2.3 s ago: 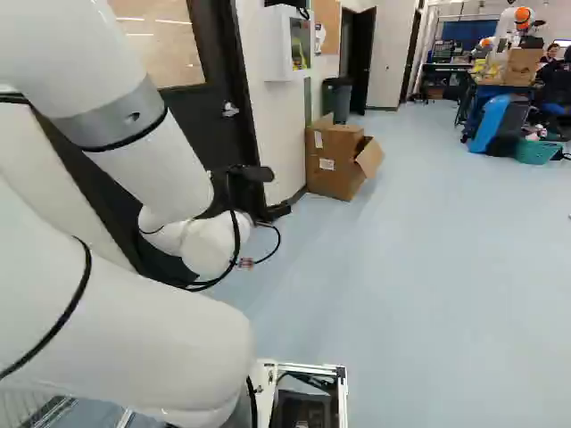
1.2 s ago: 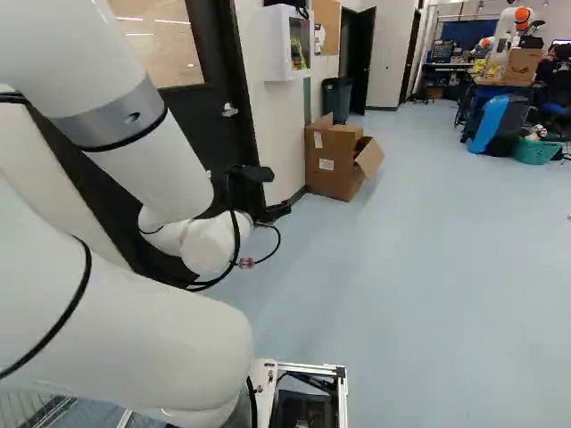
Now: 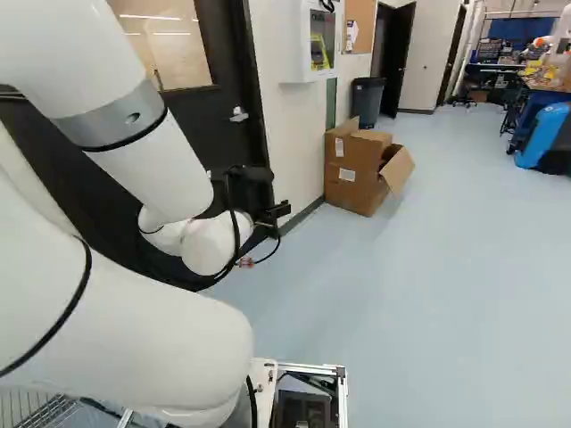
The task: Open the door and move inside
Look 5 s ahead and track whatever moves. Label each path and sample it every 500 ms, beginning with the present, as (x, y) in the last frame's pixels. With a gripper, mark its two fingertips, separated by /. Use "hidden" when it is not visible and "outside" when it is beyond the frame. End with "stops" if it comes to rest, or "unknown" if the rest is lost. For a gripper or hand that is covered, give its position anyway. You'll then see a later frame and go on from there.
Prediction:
black door with window: (156, 131) (161, 134) (170, 136) (183, 137) (195, 139) (187, 143) (181, 145) stops
black robot gripper: (278, 203)/(289, 207) (278, 203)/(289, 207) (278, 203)/(289, 207) (278, 203)/(289, 207) (278, 203)/(289, 207) (278, 203)/(289, 207) (278, 203)/(289, 207) (279, 198)/(290, 202) (282, 188)/(293, 191) (286, 175)/(296, 178) (289, 161)/(300, 164)

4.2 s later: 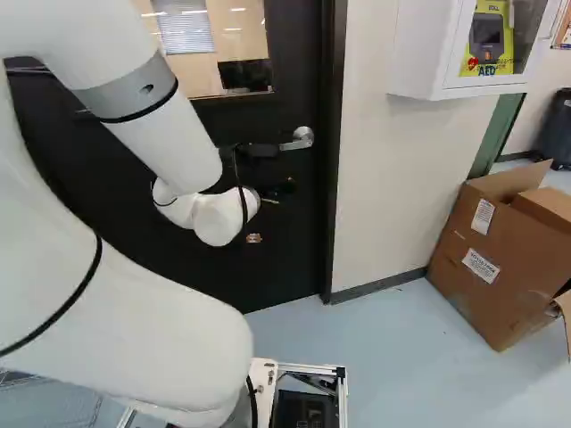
black robot gripper: (284, 183)/(294, 186) (287, 169)/(298, 172) (290, 155)/(301, 158) (290, 142)/(300, 145) (289, 131)/(299, 133) (289, 121)/(299, 123) (289, 121)/(299, 123) (290, 133)/(300, 135) (290, 142)/(299, 144) (291, 151)/(300, 153) (294, 160)/(302, 161)

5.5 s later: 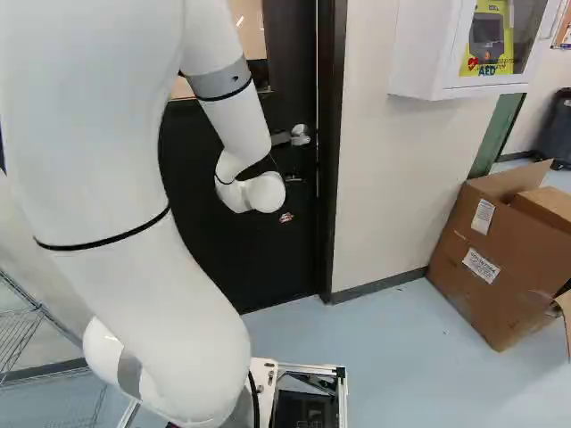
black door with window: (179, 144) (179, 144) (179, 144) (179, 143) (178, 142) (177, 141) (175, 140) (174, 139) (171, 138) stops
black robot gripper: (294, 166)/(303, 168) (295, 165)/(304, 167) (296, 161)/(304, 163) (296, 157)/(304, 159) (296, 153)/(304, 155) (297, 150)/(305, 152) (298, 148)/(306, 150) (298, 146)/(305, 148) (295, 146)/(302, 148) stops

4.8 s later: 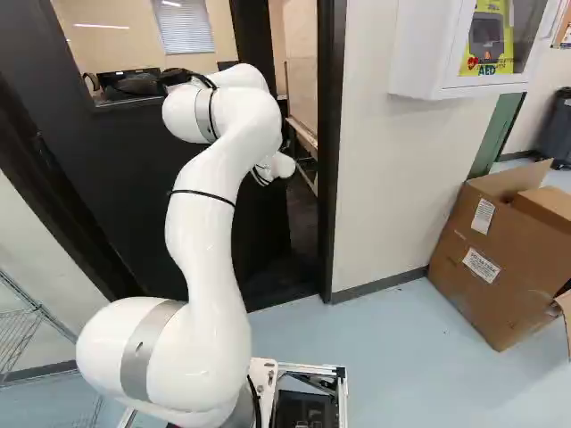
black robot gripper: (293, 146)/(300, 148) (289, 146)/(296, 148) (285, 147)/(293, 149) (282, 149)/(290, 151) (280, 152)/(288, 154) (278, 155)/(286, 156) (278, 160)/(286, 162) (278, 167)/(287, 170) (278, 175)/(288, 178) (277, 182)/(287, 185) (277, 183)/(287, 186)

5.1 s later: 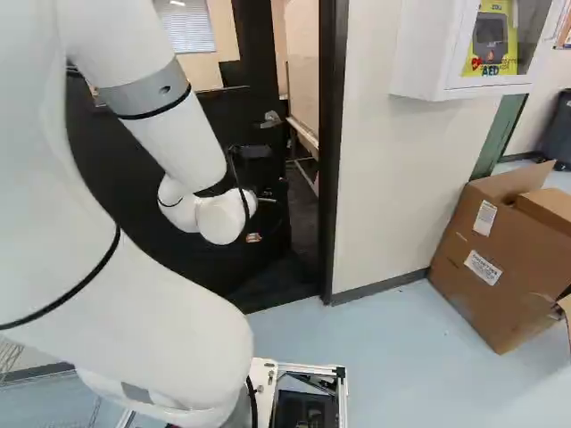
black door with window: (170, 136) (183, 140) (201, 144) (219, 149) (223, 152) (223, 154) (222, 154) (222, 154) (218, 152) (213, 150) (208, 148)
black robot gripper: (277, 183)/(287, 186) (277, 183)/(287, 186) (277, 183)/(287, 186) (277, 183)/(287, 186) (277, 183)/(287, 186) (277, 183)/(287, 186) (275, 180)/(286, 183) (274, 178)/(284, 180) (271, 174)/(281, 177) (265, 171)/(274, 174) (258, 168)/(267, 171)

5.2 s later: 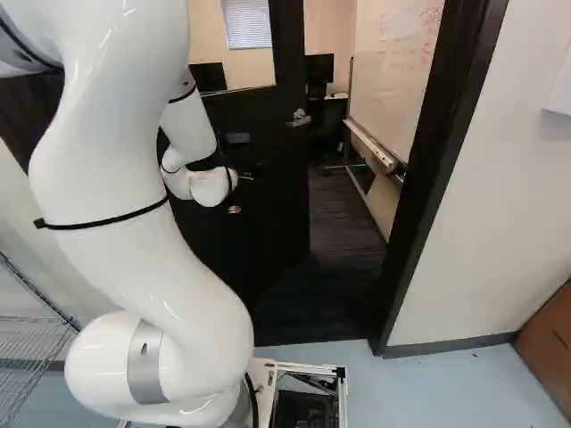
black door with window: (205, 147) (198, 146) (191, 145) (184, 144) (176, 144) (167, 144) (162, 144) stops
black robot gripper: (255, 167)/(264, 169) (248, 165)/(256, 168) (240, 164)/(248, 166) (232, 162)/(240, 165) (224, 161)/(232, 163) (219, 160)/(227, 162) (215, 158)/(223, 160) (211, 156)/(219, 158) (209, 155)/(217, 158) (219, 157)/(227, 159) (225, 158)/(233, 160)

